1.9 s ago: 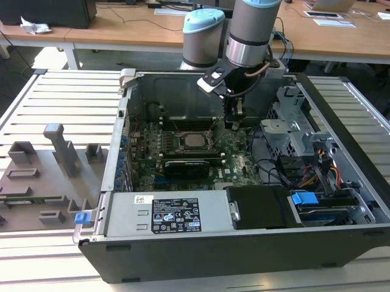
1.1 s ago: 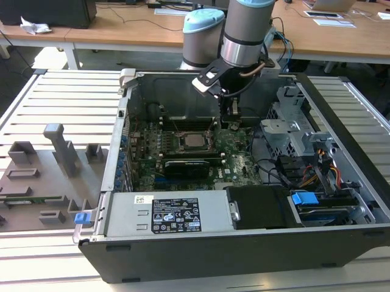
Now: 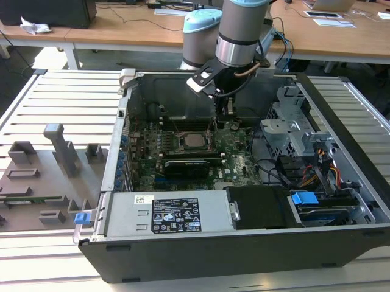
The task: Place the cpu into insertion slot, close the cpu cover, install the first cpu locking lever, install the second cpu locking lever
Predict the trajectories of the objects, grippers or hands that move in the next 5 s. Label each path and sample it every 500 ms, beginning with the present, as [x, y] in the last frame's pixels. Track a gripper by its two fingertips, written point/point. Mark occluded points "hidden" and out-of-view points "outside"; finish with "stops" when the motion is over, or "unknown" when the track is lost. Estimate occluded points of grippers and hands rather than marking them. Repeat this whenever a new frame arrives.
first metal cpu locking lever: [213, 136] [211, 135] [209, 135] [207, 136] [204, 137] [202, 138] [199, 141] [196, 144] stops
gripper: [219, 128]/[218, 128] [217, 128]/[217, 128] [215, 128]/[215, 128] [213, 128]/[213, 128] [209, 128]/[209, 128] [199, 131]/[199, 131] [188, 136]/[188, 136] [183, 138]/[183, 138] stops

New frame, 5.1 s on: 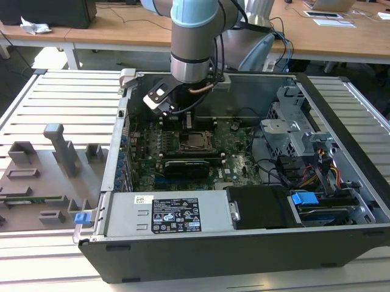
gripper: [184, 139]/[184, 139] [188, 139]/[188, 139] [189, 139]/[189, 139] [183, 140]/[183, 140] [184, 140]/[184, 140] [191, 139]/[191, 139] [191, 135]/[191, 135] [194, 138]/[194, 137] [197, 136]/[197, 136] [198, 131]/[198, 131] [198, 128]/[198, 128]

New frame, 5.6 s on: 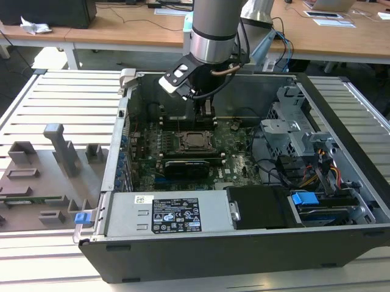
gripper: [198, 126]/[198, 126] [199, 121]/[199, 120] stops

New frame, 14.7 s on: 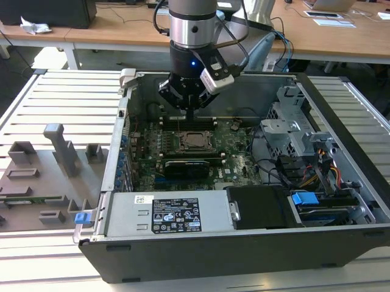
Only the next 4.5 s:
second metal cpu locking lever: [179, 124] [179, 124] [179, 124] [179, 124] [179, 124] [179, 124] [179, 124] [181, 125] [192, 127] [192, 127]
gripper: [189, 122]/[189, 122] [187, 121]/[186, 121] [183, 118]/[183, 118] [176, 114]/[176, 114] [174, 111]/[173, 111] [173, 111]/[172, 111] [173, 112]/[172, 112] [174, 113]/[174, 113] [182, 113]/[181, 113] [183, 114]/[183, 114]

